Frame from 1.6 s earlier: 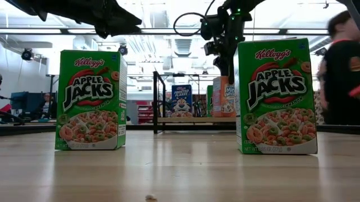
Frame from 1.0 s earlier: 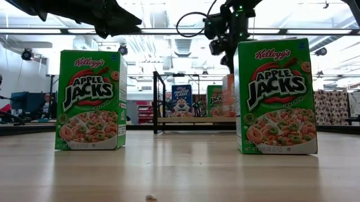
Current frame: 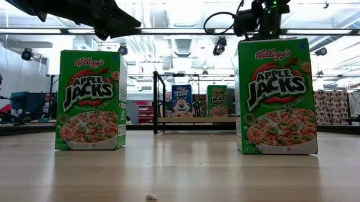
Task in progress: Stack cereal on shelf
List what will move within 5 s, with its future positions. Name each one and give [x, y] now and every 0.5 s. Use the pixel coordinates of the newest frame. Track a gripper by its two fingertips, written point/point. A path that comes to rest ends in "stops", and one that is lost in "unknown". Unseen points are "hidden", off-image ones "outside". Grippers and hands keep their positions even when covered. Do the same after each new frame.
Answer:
robot's left gripper: [138, 32]/[139, 25] [138, 32]/[139, 25] [138, 32]/[139, 25] [138, 32]/[139, 25] [138, 32]/[139, 25] [138, 32]/[139, 25] [138, 32]/[139, 25] [138, 32]/[139, 25] [138, 32]/[139, 26] [137, 41]/[138, 32] [160, 54]/[158, 41]
robot's right gripper: [264, 82]/[262, 83] [262, 82]/[260, 83] [262, 82]/[260, 83] [260, 79]/[257, 80] [261, 62]/[259, 65] [281, 81]/[281, 82] [278, 82]/[278, 82] [277, 82]/[277, 82] [275, 81]/[275, 81] [259, 67]/[259, 67] [243, 49]/[243, 49]

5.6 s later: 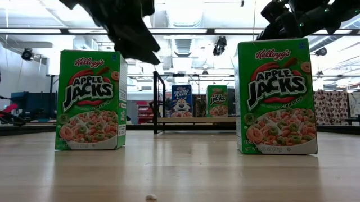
green Apple Jacks cereal box: [91, 100] [91, 100] [91, 100] [91, 100] [91, 100] [91, 100] [92, 96] [94, 98] [99, 117] [102, 128] [102, 128]
robot's left gripper: [157, 62]/[157, 50] [128, 48]/[124, 27] [108, 36]/[107, 2] [100, 46]/[93, 23] [96, 62]/[89, 49] [96, 68]/[90, 58] [97, 67]/[91, 58] [111, 47]/[107, 37] outside [127, 17]/[129, 10] [117, 24]/[121, 18]
robot's right gripper: [241, 51]/[241, 51] [241, 46]/[241, 46] [242, 46]/[242, 46] [242, 46]/[242, 46] [242, 46]/[242, 46] [242, 46]/[242, 46] [242, 47]/[242, 47] [242, 46]/[242, 46] [243, 48]/[243, 48] [247, 47]/[247, 47] [247, 47]/[247, 47]

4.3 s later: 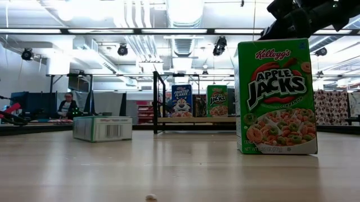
green Apple Jacks cereal box: [102, 128] [102, 128] [102, 128] [102, 128] [102, 128] [103, 128] [106, 129] [117, 130] stops
robot's left gripper: outside [118, 28]/[122, 23] outside outside [87, 83]/[90, 81] [87, 103]/[90, 104] [95, 112]/[97, 115] [112, 106]/[111, 106] [123, 75]/[122, 71] [113, 81]/[110, 78] [107, 73]/[111, 64]
robot's right gripper: [247, 48]/[247, 48] [247, 47]/[247, 47] [247, 45]/[247, 45] [246, 44]/[246, 44] [246, 44]/[246, 44] [246, 44]/[246, 44] [246, 44]/[246, 44] [246, 44]/[246, 44] [234, 43]/[234, 43] [217, 47]/[217, 47] [198, 44]/[198, 44]

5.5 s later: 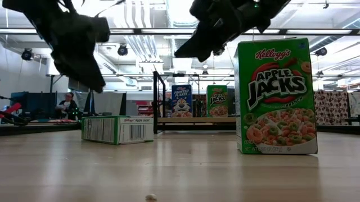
green Apple Jacks cereal box: [117, 130] [117, 130] [117, 130] [118, 129] [122, 123] [128, 106] [131, 112] [130, 121] [129, 128] [132, 120] [137, 108]
robot's left gripper: [100, 90]/[102, 85] [99, 108]/[103, 106] [102, 105]/[107, 104] [104, 104]/[109, 103] [104, 106]/[112, 103] [106, 81]/[115, 72] [106, 78]/[113, 64] [105, 89]/[113, 78] [107, 89]/[114, 79] [108, 90]/[119, 79] [106, 94]/[119, 86]
robot's right gripper: [175, 54]/[175, 54] [159, 82]/[159, 82] [150, 106]/[150, 106] [147, 117]/[147, 117] [156, 126]/[156, 126] [167, 140]/[167, 140] [166, 139]/[166, 139] [164, 137]/[164, 137] [143, 99]/[143, 99] [153, 124]/[153, 124] [156, 127]/[156, 127]

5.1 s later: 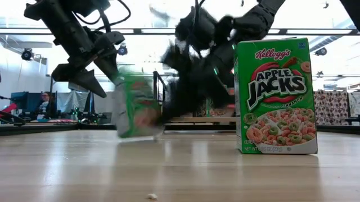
green Apple Jacks cereal box: [138, 105] [119, 122] [112, 129] [112, 129] [110, 125] [106, 117] [103, 110] [98, 107] [93, 106] stops
robot's left gripper: [105, 96]/[119, 87] [120, 91]/[132, 78] [94, 94]/[95, 83] [86, 115]/[85, 114] [81, 108]/[81, 108] [78, 106]/[78, 106] [74, 117]/[74, 117] [66, 124]/[66, 124] [62, 108]/[62, 108] [105, 30]/[105, 30] [87, 55]/[91, 53]
robot's right gripper: [158, 130]/[158, 130] [161, 135]/[161, 135] [160, 132]/[160, 132] [159, 130]/[159, 130] [156, 122]/[156, 122] [152, 108]/[152, 110] [150, 104]/[155, 114] [136, 86]/[145, 103] [141, 91]/[147, 103] [162, 61]/[164, 62] [191, 25]/[193, 27]

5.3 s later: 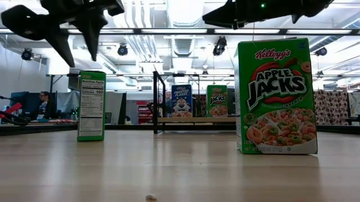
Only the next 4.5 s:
green Apple Jacks cereal box: [92, 106] [92, 106] [92, 106] [92, 106] [92, 106] [93, 105] [112, 84] [151, 50] [182, 58] [213, 66]
robot's left gripper: [73, 66]/[92, 61] [78, 73]/[104, 66] [77, 79]/[104, 74] [80, 74]/[107, 68] [80, 81]/[107, 77] [83, 87]/[105, 85] [97, 74]/[111, 72] [148, 27]/[152, 24] [190, 19]/[190, 19] [211, 42]/[214, 43]
robot's right gripper: [202, 18]/[204, 21] [202, 19]/[203, 22] [202, 19]/[203, 22] [202, 20]/[203, 22] [202, 21]/[203, 23] [202, 21]/[204, 24] [203, 25]/[204, 26] [223, 23]/[220, 25] outside/[242, 6] outside

